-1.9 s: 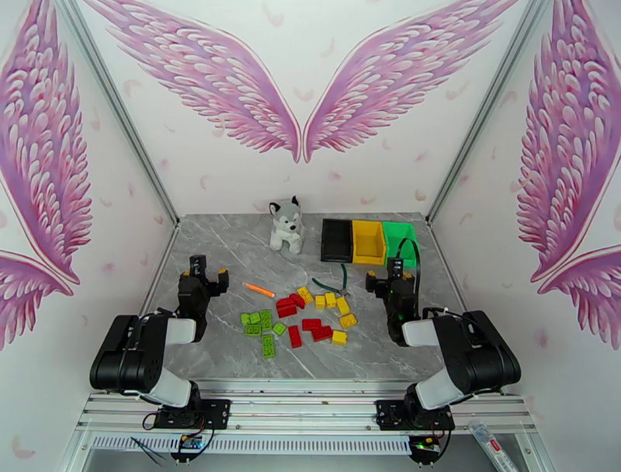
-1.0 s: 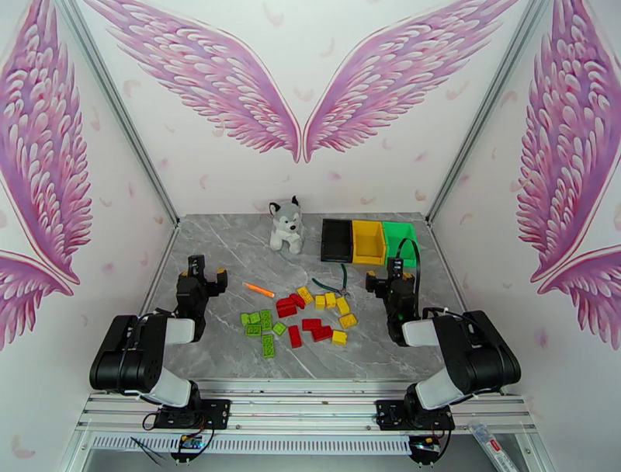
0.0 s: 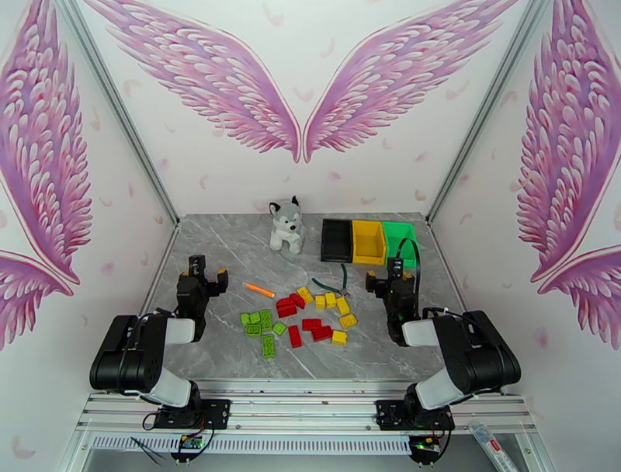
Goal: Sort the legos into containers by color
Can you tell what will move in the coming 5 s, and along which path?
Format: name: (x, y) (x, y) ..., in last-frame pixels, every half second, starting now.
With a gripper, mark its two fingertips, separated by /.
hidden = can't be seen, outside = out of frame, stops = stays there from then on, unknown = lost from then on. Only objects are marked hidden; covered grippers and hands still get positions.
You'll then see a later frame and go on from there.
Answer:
small yellow lego brick: (320, 302) (320, 302) (320, 302) hidden hidden hidden hidden hidden hidden hidden (332, 244)
left gripper: (185, 273)/(221, 270) (178, 270)/(216, 265) (172, 271)/(198, 255) (200, 279)/(228, 269) (229, 287)/(257, 282) (230, 290)/(258, 284) (233, 291)/(259, 285) (237, 292)/(263, 287) (262, 291)/(288, 293) (275, 295)/(301, 301) (292, 300)/(315, 308)
right gripper: (371, 273)/(407, 274) (373, 268)/(411, 271) (380, 255)/(412, 266) (347, 279)/(368, 275) (313, 302)/(323, 285) (311, 306)/(323, 291) (312, 308)/(324, 295) (314, 307)/(323, 298) (315, 303)/(324, 294) (331, 258)/(340, 251) (327, 240)/(341, 232)

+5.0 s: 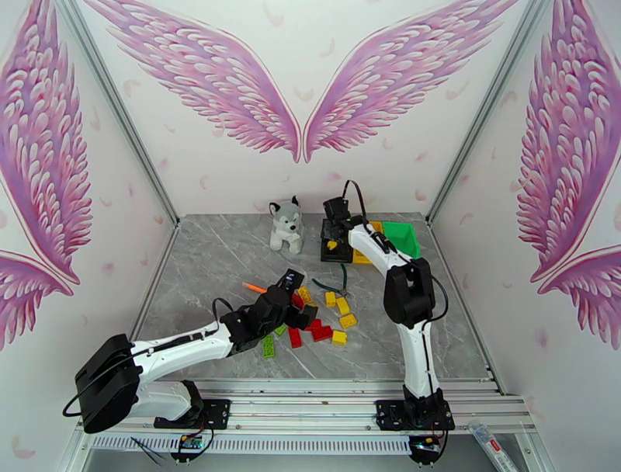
small yellow lego brick: (332, 244) hidden (343, 249) (343, 249) (343, 249) (343, 249) hidden (343, 249) hidden hidden (343, 249)
small yellow lego brick: (339, 337) (339, 337) (339, 337) hidden hidden hidden hidden hidden hidden hidden (335, 245)
left gripper: (292, 300)/(315, 308) (284, 295)/(309, 302) (287, 298)/(311, 305) (288, 299)/(311, 305) (288, 299)/(311, 305) (290, 300)/(313, 305) (290, 297)/(314, 303) (284, 293)/(310, 298) (272, 290)/(297, 292) (275, 294)/(300, 297) (278, 298)/(303, 301)
right gripper: (327, 240)/(341, 232) (322, 268)/(338, 259) (330, 312)/(347, 302) (330, 338)/(348, 328) (330, 342)/(345, 333) (331, 338)/(343, 330) (324, 282)/(336, 275) (326, 246)/(338, 240) (327, 248)/(341, 241) (323, 282)/(339, 275) (323, 296)/(339, 290)

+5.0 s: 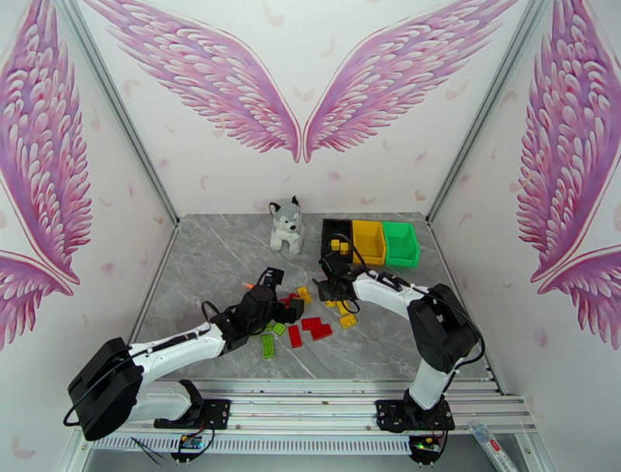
small yellow lego brick: (330, 299) (330, 299) (330, 299) (330, 283) (330, 267) (329, 251) (329, 235) stops
rounded yellow lego brick: (347, 320) (347, 320) (347, 320) (347, 320) (347, 320) (347, 320) (347, 320) (347, 320) hidden (347, 318) (343, 307)
left gripper: (278, 298)/(303, 301) (278, 298)/(303, 301) (278, 298)/(303, 301) (282, 297)/(307, 301) (281, 297)/(305, 299) (279, 296)/(304, 298) (278, 295)/(303, 296) (296, 306)/(319, 314) (297, 306)/(320, 314) (297, 305)/(321, 312) (299, 298)/(323, 303)
right gripper: (323, 296)/(339, 290) (321, 300)/(338, 294) (323, 300)/(336, 295) (323, 282)/(336, 278) (327, 290)/(341, 285) (330, 298)/(345, 291) (334, 306)/(350, 298) (337, 322)/(351, 311) (336, 326)/(350, 314) (337, 322)/(349, 311) (333, 309)/(344, 300)

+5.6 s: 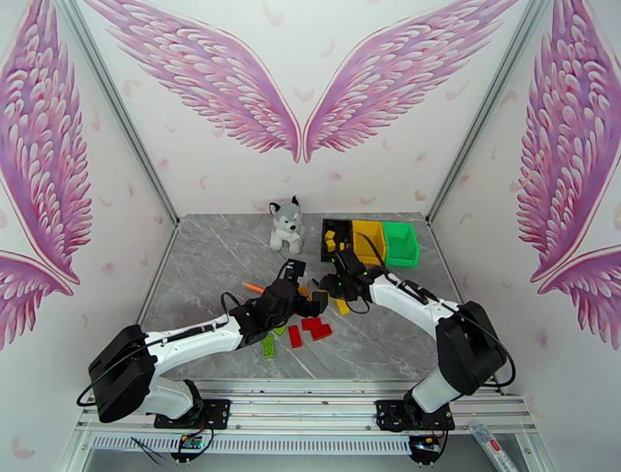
rounded yellow lego brick: (338, 294) (333, 257) (333, 249) stops
long yellow lego brick: (343, 306) (343, 306) (343, 306) (343, 306) (343, 306) hidden hidden hidden hidden hidden (335, 247)
left gripper: (302, 289)/(325, 293) (290, 278)/(315, 278) (291, 279)/(316, 280) (282, 278)/(307, 277) (284, 276)/(310, 276) (290, 282)/(315, 283) (297, 288)/(320, 291) (297, 284)/(320, 286) (296, 277)/(319, 278) (293, 273)/(316, 273) (280, 279)/(305, 278)
right gripper: (329, 294)/(339, 287) (327, 257)/(337, 251) (328, 247)/(338, 240) (331, 233)/(346, 228) (331, 275)/(350, 271) (334, 291)/(350, 286) (336, 307)/(350, 301) (335, 298)/(348, 293) (333, 283)/(345, 278) (330, 266)/(343, 263) (328, 244)/(343, 241)

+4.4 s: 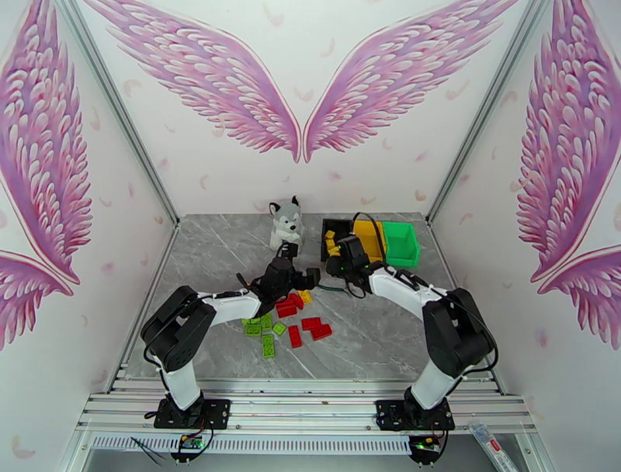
long yellow lego brick: (305, 294) (305, 294) (305, 294) (305, 294) (305, 294) (305, 294) (306, 295) (308, 296) (326, 270) (337, 250) (337, 241)
left gripper: (295, 272)/(318, 272) (283, 278)/(307, 277) (266, 285)/(291, 283) (259, 292)/(284, 290) (260, 293)/(285, 290) (260, 293)/(285, 290) (261, 296)/(286, 293) (264, 295)/(289, 293) (289, 269)/(313, 268) (298, 258)/(322, 257) (285, 269)/(310, 268)
right gripper: (331, 271)/(343, 267) (328, 248)/(343, 245) (318, 264)/(339, 261) (298, 285)/(318, 283) (296, 289)/(316, 287) (294, 294)/(313, 291) (298, 295)/(311, 292) (301, 295)/(312, 292) (320, 268)/(331, 265) (331, 247)/(344, 244) (331, 235)/(346, 233)

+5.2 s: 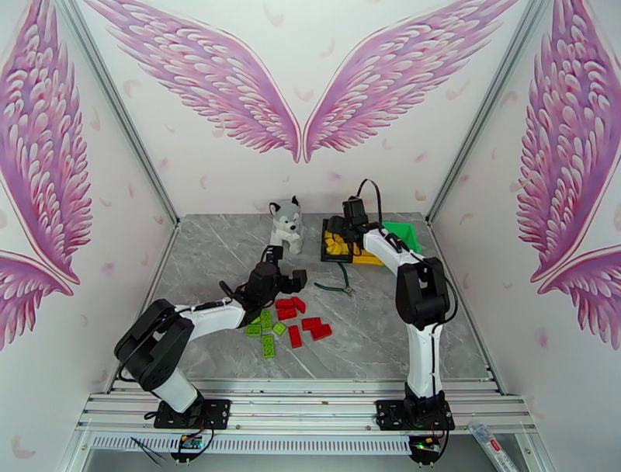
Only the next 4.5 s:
red lego brick: (311, 323) (311, 323) (311, 323) (311, 323) hidden hidden hidden hidden (365, 249) hidden
left gripper: (279, 274)/(305, 272) (255, 287)/(281, 283) (250, 295)/(277, 289) (251, 297)/(278, 292) (254, 298)/(280, 292) (268, 297)/(292, 294) (294, 279)/(318, 279) (326, 260)/(348, 262) (320, 263)/(343, 266) (296, 272)/(319, 272)
right gripper: (331, 230)/(347, 228) (310, 269)/(331, 266) (306, 312)/(321, 303) (303, 325)/(314, 312) (304, 328)/(311, 317) (309, 322)/(316, 312) (337, 288)/(343, 280) (359, 252)/(366, 244) (357, 233)/(370, 225) (340, 253)/(353, 244)

